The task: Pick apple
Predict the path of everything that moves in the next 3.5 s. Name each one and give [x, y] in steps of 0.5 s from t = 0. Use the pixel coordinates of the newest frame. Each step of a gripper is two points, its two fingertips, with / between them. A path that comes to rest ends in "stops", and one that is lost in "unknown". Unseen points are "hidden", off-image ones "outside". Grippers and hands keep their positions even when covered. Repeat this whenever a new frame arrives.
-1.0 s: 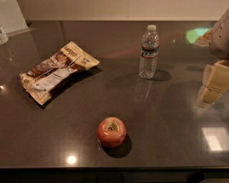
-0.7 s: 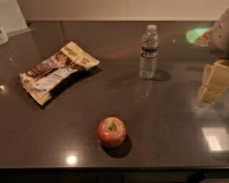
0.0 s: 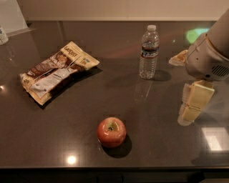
red apple: [112, 132] [112, 132] [112, 132] [112, 132] [112, 132] [109, 127] [108, 122] [108, 106]
robot gripper: [170, 62]/[182, 124] [145, 76]/[159, 138] [123, 87]/[138, 149] [115, 94]/[129, 153] [106, 101]/[120, 156] [103, 111]/[110, 143] [102, 107]/[108, 137] [102, 92]/[107, 121]

